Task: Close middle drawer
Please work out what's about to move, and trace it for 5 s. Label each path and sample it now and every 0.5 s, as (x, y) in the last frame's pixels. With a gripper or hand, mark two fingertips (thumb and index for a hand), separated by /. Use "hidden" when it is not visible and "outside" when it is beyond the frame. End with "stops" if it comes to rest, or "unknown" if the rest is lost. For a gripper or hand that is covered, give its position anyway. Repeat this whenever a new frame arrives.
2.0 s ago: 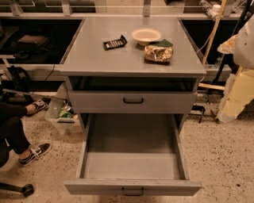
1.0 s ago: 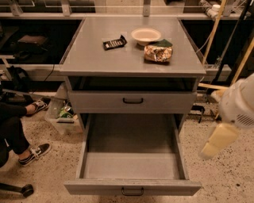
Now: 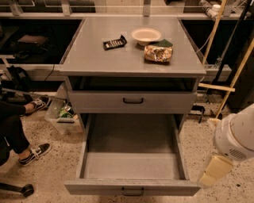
gray drawer with black handle: (133, 155) (133, 155) (133, 155) (133, 155) (133, 155) (133, 155) (133, 155) (133, 155) (133, 155) (132, 151) (132, 149)
robot gripper: (208, 121)/(201, 186) (215, 135)/(219, 201) (226, 147)/(236, 201) (224, 151)/(234, 201) (218, 161)/(226, 201) (200, 185)/(209, 201) (193, 193)/(203, 201) (185, 194)/(192, 201) (176, 192)/(183, 201) (175, 180)/(184, 201) (177, 171)/(185, 201)

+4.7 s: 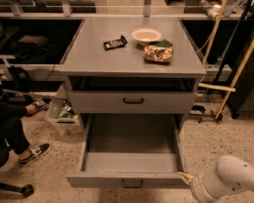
gray drawer with black handle: (132, 150) (132, 149) (132, 149) (132, 149) (132, 149) (132, 147) (132, 146) (132, 146) (132, 146) (132, 144) (132, 139)
robot gripper: (178, 172)/(187, 201) (176, 170)/(184, 201) (173, 167)/(182, 201) (178, 176)/(187, 201) (175, 176)/(183, 201) (175, 173)/(183, 201) (178, 173)/(187, 201) (184, 179)/(194, 201) (179, 182)/(188, 201) (169, 177)/(178, 201) (165, 164)/(175, 201)

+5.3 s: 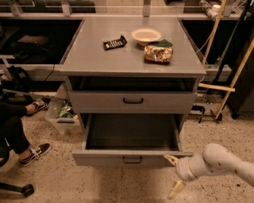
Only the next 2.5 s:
gray drawer with black handle: (132, 136) (132, 128) (132, 125) (132, 124) (132, 121) (132, 119)
robot gripper: (164, 156)/(169, 198) (163, 151)/(168, 190) (159, 145)/(161, 179) (154, 139)/(154, 168) (153, 133)/(150, 161) (152, 130)/(148, 157)
human hand: outside outside outside (4, 167)/(19, 168) (3, 162)/(20, 167) (2, 158)/(21, 167)

